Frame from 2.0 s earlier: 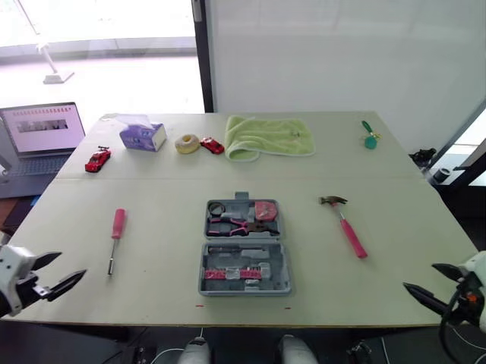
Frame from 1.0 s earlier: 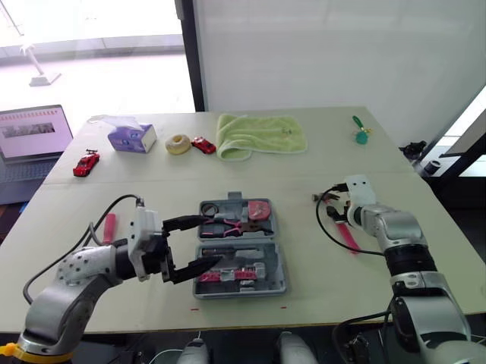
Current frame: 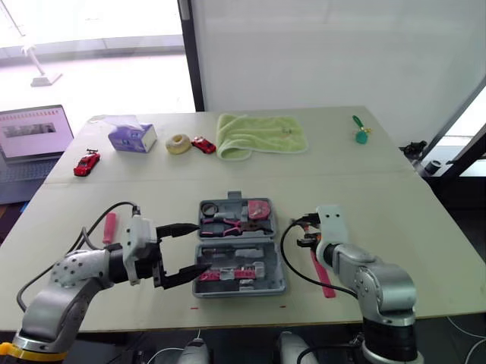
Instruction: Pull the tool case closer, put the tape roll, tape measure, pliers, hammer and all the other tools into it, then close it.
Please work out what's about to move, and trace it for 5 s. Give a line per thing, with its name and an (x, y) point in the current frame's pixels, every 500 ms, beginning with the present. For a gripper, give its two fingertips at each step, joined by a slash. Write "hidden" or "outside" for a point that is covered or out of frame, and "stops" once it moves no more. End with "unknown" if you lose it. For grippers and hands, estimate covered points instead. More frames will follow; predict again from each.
pink-handled hammer: (317, 260) (317, 268) (317, 271) (317, 271) (317, 271) (317, 272) (312, 253) (309, 239) stops
left gripper: (200, 227)/(213, 265) (193, 233)/(204, 272) (190, 236)/(200, 276) (190, 233)/(201, 272) (192, 228)/(204, 265) (193, 225)/(206, 260) (197, 222)/(209, 258) (199, 222)/(211, 258) (199, 224)/(210, 259) (198, 222)/(209, 257) (197, 220)/(208, 255)
right gripper: (314, 235)/(305, 237) (314, 243)/(303, 245) (329, 238)/(315, 245) (322, 229)/(312, 243) (302, 226)/(303, 244) (306, 221)/(310, 246) (317, 241)/(316, 256) (319, 255)/(314, 261) stops

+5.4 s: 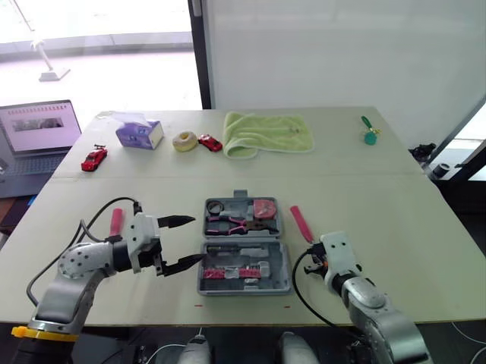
pink-handled hammer: (308, 240) (280, 246) (252, 252) (235, 256) (234, 257) (232, 257) (231, 258) (230, 260) (231, 261) (232, 263) (233, 266)
pink-handled screwdriver: (115, 234) (111, 236) (108, 238) (106, 239) (106, 239) (106, 239) (105, 240) (102, 241) (102, 241) (103, 242) (108, 245)
left gripper: (196, 218)/(207, 253) (184, 231)/(193, 268) (173, 243)/(178, 283) (167, 248)/(170, 290) (169, 243)/(173, 286) (172, 239)/(175, 281) (173, 238)/(176, 280) (172, 240)/(175, 281) (172, 241)/(175, 282) (173, 243)/(175, 284) (154, 248)/(158, 287)
right gripper: (320, 256)/(311, 260) (295, 254)/(289, 259) (269, 251)/(267, 258) (253, 250)/(253, 258) (252, 250)/(252, 258) (250, 251)/(250, 258) (249, 252)/(249, 260) (248, 254)/(248, 261) (245, 256)/(245, 263) (241, 258)/(241, 265) (260, 261)/(256, 268)

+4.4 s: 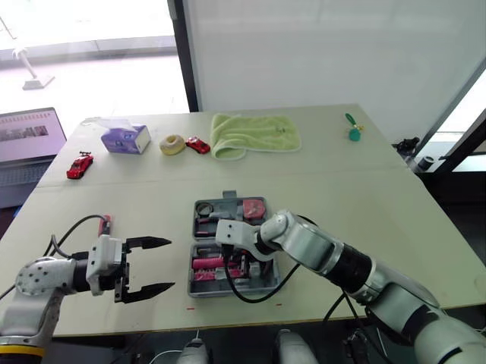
pink-handled screwdriver: (102, 241) (108, 246) (107, 243) (107, 240) (107, 240) (107, 240) (115, 241) (144, 251) (160, 256) stops
left gripper: (172, 242)/(175, 283) (173, 246)/(175, 288) (77, 256)/(88, 283) (0, 262)/(23, 276) (51, 243)/(82, 246) (93, 237)/(115, 235) (110, 240)/(122, 238) (140, 250)/(149, 249) (154, 242)/(156, 251) (152, 217)/(141, 242) (159, 220)/(137, 242)
right gripper: (242, 257)/(241, 264) (238, 261)/(237, 267) (349, 262)/(331, 272) (435, 263)/(404, 276) (351, 227)/(326, 248) (279, 211)/(267, 244) (266, 217)/(259, 255) (262, 220)/(254, 256) (260, 217)/(250, 251) (261, 210)/(247, 241) (263, 206)/(246, 235)

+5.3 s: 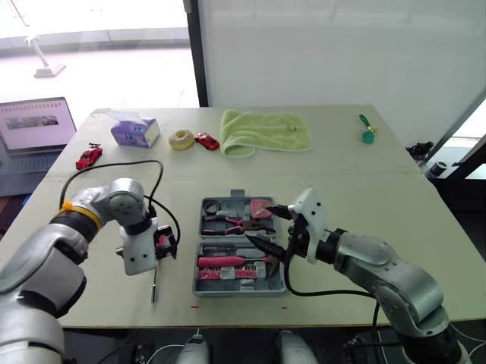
pink-handled screwdriver: (158, 256) (155, 250) (140, 240) (154, 248) (169, 255) (170, 260) (174, 259) (176, 258) (171, 255) (162, 242) (166, 235)
left gripper: (170, 247)/(144, 249) (158, 248)/(150, 249) (146, 239)/(138, 243) (157, 242)/(157, 245) (169, 245)/(176, 246) (164, 242)/(181, 242) (159, 236)/(182, 239) (161, 246)/(184, 248) (165, 251)/(179, 253) (162, 235)/(172, 238) (171, 228)/(177, 233)
right gripper: (264, 208)/(245, 234) (271, 205)/(250, 231) (267, 209)/(247, 235) (265, 213)/(245, 240) (263, 217)/(244, 245) (265, 218)/(246, 246) (264, 219)/(245, 247) (264, 220)/(244, 248) (265, 222)/(245, 249) (267, 226)/(246, 252) (289, 229)/(272, 258)

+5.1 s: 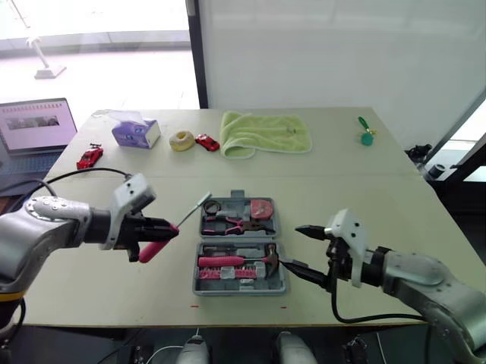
pink-handled screwdriver: (167, 234) (186, 249) (204, 264) (219, 277) (222, 279) (225, 282) (232, 283) stops
left gripper: (174, 227)/(179, 232) (190, 243)/(193, 249) (205, 259)/(206, 267) (218, 273)/(217, 281) (220, 275)/(219, 284) (222, 278)/(221, 287) (227, 279)/(227, 289) (229, 279)/(228, 289) (232, 275)/(232, 283) (236, 271)/(236, 277) (239, 269)/(240, 274)
right gripper: (295, 229)/(279, 259) (296, 230)/(283, 264) (297, 232)/(288, 268) (298, 233)/(292, 272) (300, 233)/(295, 272) (302, 233)/(298, 274) (302, 237)/(297, 276) (301, 240)/(297, 279) (302, 240)/(296, 279) (302, 238)/(294, 276) (303, 237)/(293, 274)

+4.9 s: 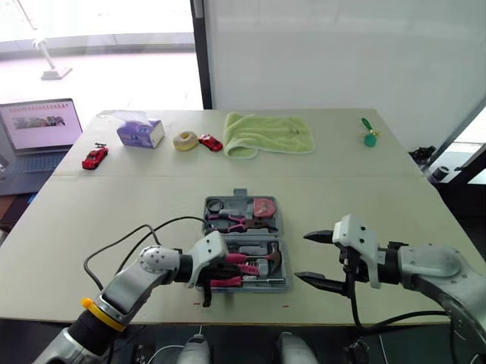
pink-handled hammer: (241, 259) (241, 259) (241, 259) (241, 259) (240, 260) (234, 277) (233, 286) stops
pink-handled screwdriver: (235, 281) (233, 284) (233, 284) (234, 283) (232, 283) (225, 303) (226, 315) stops
grey tool case: (242, 245) (242, 245) (242, 245) (242, 245) (241, 246) (236, 261) (235, 269) stops
left gripper: (239, 268)/(240, 273) (238, 273)/(239, 277) (226, 260)/(227, 264) (211, 243)/(212, 246) (203, 235)/(204, 238) (198, 251)/(200, 253) (196, 261)/(198, 263) (197, 262)/(198, 265) (199, 259)/(201, 262) (194, 259)/(196, 262) (180, 261)/(181, 264)
right gripper: (303, 237)/(293, 274) (305, 237)/(295, 273) (295, 236)/(288, 261) (282, 235)/(279, 245) (275, 235)/(273, 238) (272, 251)/(270, 254) (271, 256)/(269, 259) (271, 256)/(270, 259) (273, 257)/(271, 260) (281, 252)/(280, 255) (299, 238)/(297, 242)

